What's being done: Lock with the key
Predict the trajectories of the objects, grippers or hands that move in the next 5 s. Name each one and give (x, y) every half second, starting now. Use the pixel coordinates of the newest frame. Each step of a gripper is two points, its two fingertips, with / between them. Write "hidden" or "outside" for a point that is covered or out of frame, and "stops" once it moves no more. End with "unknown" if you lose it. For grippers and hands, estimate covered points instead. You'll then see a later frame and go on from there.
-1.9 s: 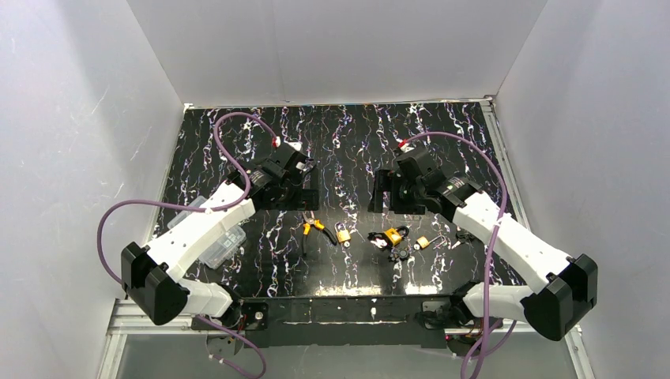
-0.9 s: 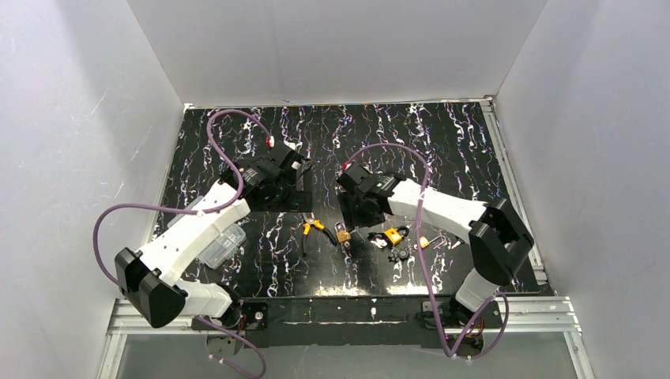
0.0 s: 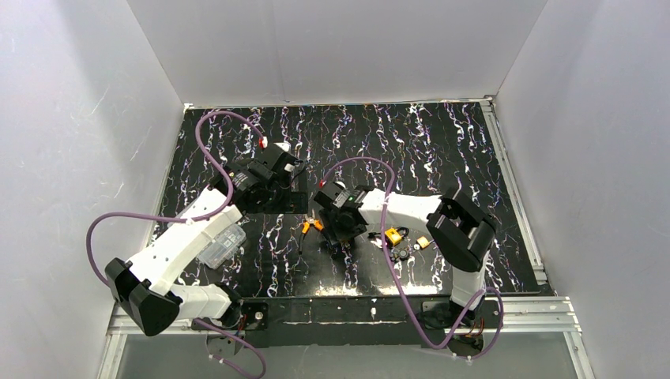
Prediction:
brass padlock: hidden hidden (351, 211) (349, 210) (347, 211) (346, 214) (344, 217) (342, 220) (339, 222) (340, 215) (338, 175)
robot's left gripper: (267, 208)/(303, 208) (272, 207)/(307, 206) (301, 198)/(330, 199) (328, 202)/(338, 202) (334, 204)/(341, 203) (337, 206)/(340, 206) (335, 208)/(341, 208) (331, 209)/(336, 214) (330, 216)/(332, 219) (331, 213)/(332, 213) (327, 179)/(328, 180)
robot's right gripper: (336, 242)/(352, 235) (348, 239)/(357, 235) (349, 218)/(358, 211) (353, 218)/(361, 210) (348, 224)/(355, 215) (346, 223)/(354, 214) (343, 232)/(349, 222) (343, 236)/(347, 226) (341, 234)/(345, 224) (339, 235)/(343, 223) (351, 178)/(360, 157)

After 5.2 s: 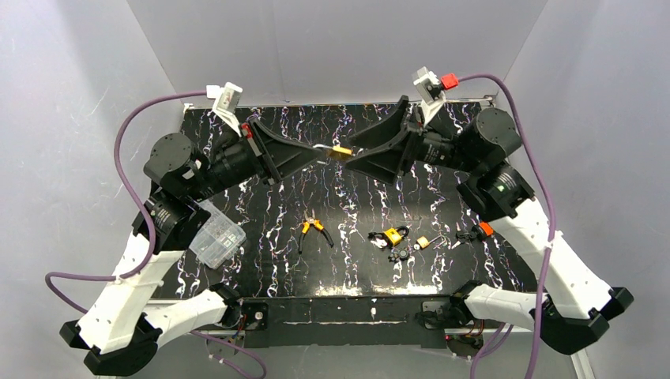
brass padlock: (336, 153) (338, 135) (339, 133) (342, 139) (344, 152) (345, 168) (349, 168) (348, 171) (347, 174) (343, 176) (339, 178)
robot's left gripper: (322, 149)/(323, 149) (323, 128)/(324, 128) (325, 126)/(325, 126) (327, 128)/(327, 128) (317, 151)/(320, 152) (321, 158)/(325, 160) (316, 163)/(322, 166) (334, 168)/(337, 169) (330, 171)/(331, 172) (328, 174)/(328, 174) (324, 176)/(324, 177)
robot's right gripper: (346, 160)/(349, 139) (343, 143)/(342, 131) (341, 140)/(340, 132) (340, 136)/(340, 134) (346, 155)/(346, 153) (346, 168)/(346, 166) (350, 169)/(350, 167) (348, 172)/(349, 170) (348, 176)/(348, 174) (345, 178)/(345, 177) (340, 179)/(339, 177)

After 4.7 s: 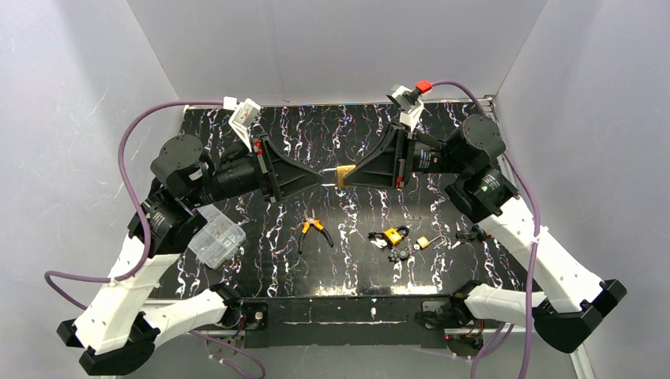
brass padlock: (341, 177) (337, 178) (332, 179) (330, 176) (330, 173) (329, 171) (330, 172) (328, 172) (327, 171) (330, 182) (332, 168)
robot's right gripper: (342, 178)/(342, 177) (338, 180)/(337, 179) (330, 183)/(330, 181) (327, 183)/(328, 181) (323, 178)/(325, 176) (323, 178)/(325, 176) (324, 180)/(326, 178) (321, 180)/(323, 178) (319, 178)/(320, 176) (316, 193)/(322, 184) (351, 185)/(352, 172)

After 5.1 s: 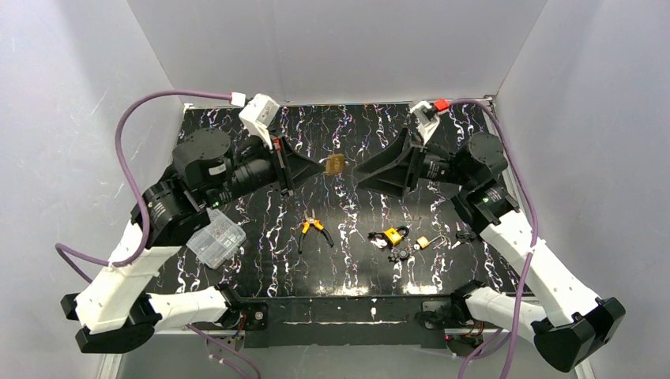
brass padlock: (332, 164) (348, 171) (351, 169) (354, 168) (344, 161) (344, 150) (351, 163) (350, 176) stops
robot's left gripper: (324, 165)/(326, 166) (338, 169)/(339, 169) (341, 165)/(342, 166) (342, 164)/(343, 165) (333, 158)/(334, 159) (331, 144)/(332, 144) (348, 164)/(349, 163) (344, 174)/(345, 173) (325, 180)/(341, 171) (324, 177)/(349, 168) (319, 201)/(345, 194)
robot's right gripper: (357, 181)/(356, 167) (364, 168)/(362, 158) (365, 166)/(363, 161) (365, 166)/(364, 165) (367, 162)/(367, 162) (377, 149)/(377, 149) (375, 163)/(375, 163) (364, 168)/(364, 168) (359, 169)/(367, 174) (374, 182)/(391, 187) (381, 230)/(400, 229)

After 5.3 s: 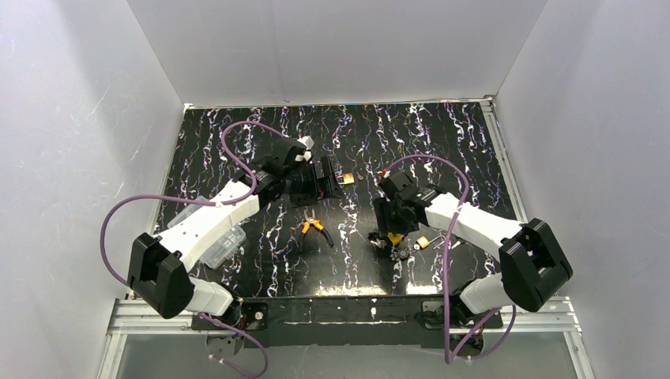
yellow padlock with black shackle: (395, 236) (395, 236) (396, 238) (387, 225) (372, 193) (363, 150) (361, 129) (354, 124) (354, 122) (355, 128) (352, 145)
robot's left gripper: (317, 202)/(343, 195) (317, 203)/(343, 196) (318, 205)/(344, 198) (318, 199)/(343, 191) (335, 182)/(348, 177) (343, 148)/(346, 147) (346, 128)/(343, 129) (351, 124)/(347, 124) (348, 122)/(347, 122) (343, 120)/(342, 120) (340, 123)/(339, 123)
robot's right gripper: (381, 234)/(399, 232) (384, 237)/(399, 234) (385, 237)/(397, 235) (382, 222)/(393, 221) (371, 188)/(375, 191) (371, 142)/(367, 148) (375, 120)/(365, 126) (369, 115)/(358, 121) (369, 113)/(359, 119) (372, 111)/(361, 115) (358, 118)/(358, 118)

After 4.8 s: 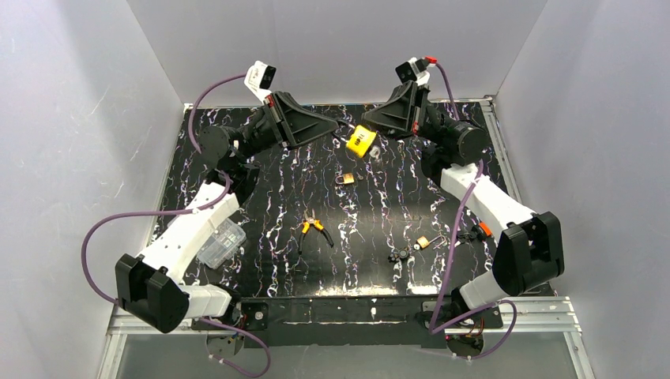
yellow padlock with black shackle: (357, 138) (343, 155) (340, 157) (345, 155) (347, 156) (347, 157) (350, 166) (353, 180) (356, 187) (359, 183) (360, 182)
robot's left gripper: (338, 121)/(337, 121) (333, 131)/(334, 130) (333, 135)/(334, 133) (339, 136)/(340, 135) (339, 135)/(340, 133) (340, 135)/(341, 133) (327, 154)/(342, 146) (328, 142)/(336, 167) (345, 151)/(342, 175) (346, 159)/(343, 173) (346, 160)/(345, 174)
robot's right gripper: (364, 113)/(364, 113) (366, 125)/(361, 132) (351, 155)/(358, 146) (341, 165)/(352, 155) (342, 168)/(351, 159) (346, 166)/(349, 163) (350, 175)/(353, 173) (356, 190)/(357, 188) (358, 197)/(358, 197) (363, 189)/(363, 189) (364, 189)/(364, 189)

